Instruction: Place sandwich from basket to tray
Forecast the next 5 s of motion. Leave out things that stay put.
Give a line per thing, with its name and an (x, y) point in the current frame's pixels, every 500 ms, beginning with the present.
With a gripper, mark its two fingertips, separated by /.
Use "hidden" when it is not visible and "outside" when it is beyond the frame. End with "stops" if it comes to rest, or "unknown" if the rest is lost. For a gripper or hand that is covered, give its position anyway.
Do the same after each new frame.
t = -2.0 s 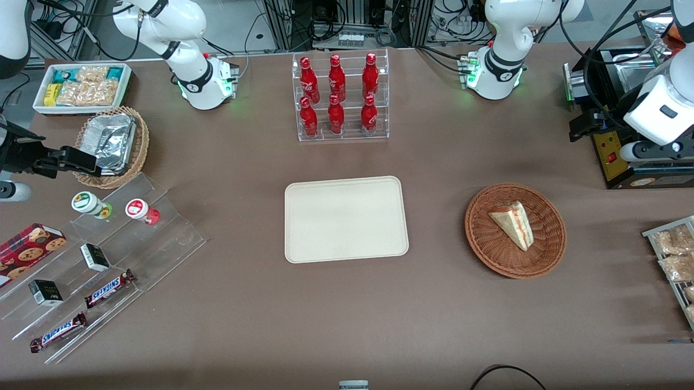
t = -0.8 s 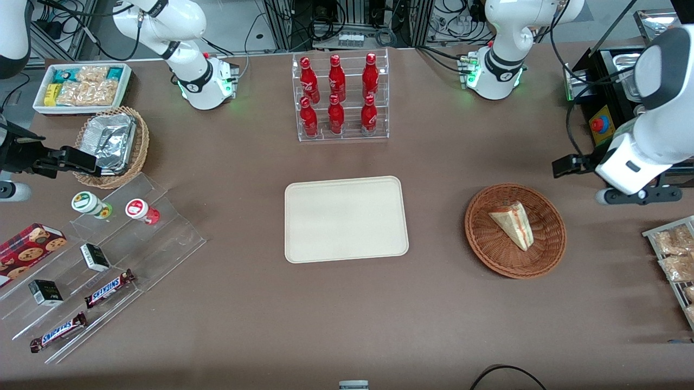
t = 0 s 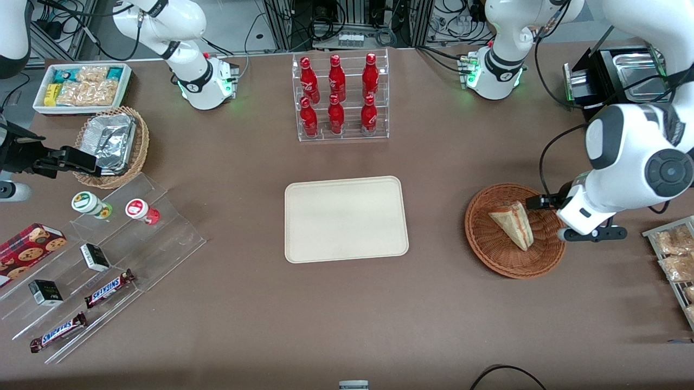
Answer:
triangular sandwich: (514, 224) (514, 224) (514, 224) (514, 224) (514, 224) (514, 224) (514, 224) (514, 224) (514, 224) (517, 227) (474, 222)
gripper: (531, 207)/(566, 205) (523, 214)/(555, 209) (520, 222)/(545, 206) (514, 223)/(537, 205) (510, 223)/(531, 205) (505, 224)/(526, 206) (503, 223)/(523, 207) (507, 220)/(516, 213) (511, 217)/(515, 214) (515, 218)/(520, 216) (474, 206)/(478, 205)

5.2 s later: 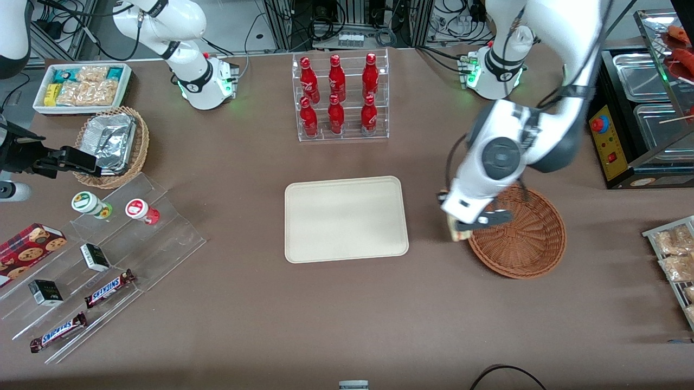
triangular sandwich: (460, 220) (403, 216) (363, 214) (350, 218) stops
gripper: (454, 201)/(459, 200) (394, 201)/(399, 200) (356, 200)/(361, 199) (346, 205)/(351, 204) (344, 206)/(348, 205) (342, 210)/(347, 209) (343, 211)/(349, 210) (332, 213)/(358, 207) (324, 206)/(354, 199) (340, 206)/(373, 205) (405, 217)/(441, 221)

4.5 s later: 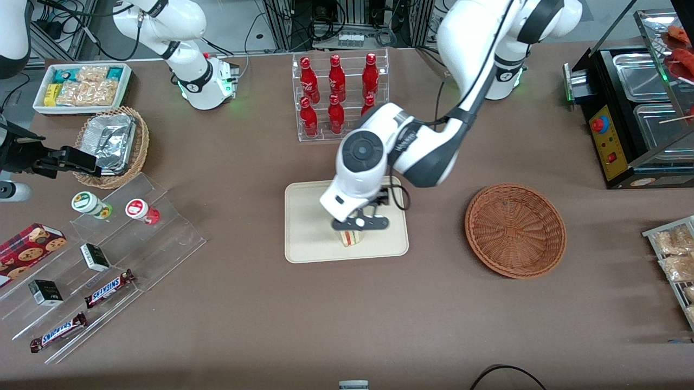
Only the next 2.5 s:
gripper: (342, 207)/(375, 206) (408, 216)/(444, 220) (468, 198)/(505, 208) (513, 184)/(553, 193) (537, 162)/(579, 169) (561, 146)/(605, 152)

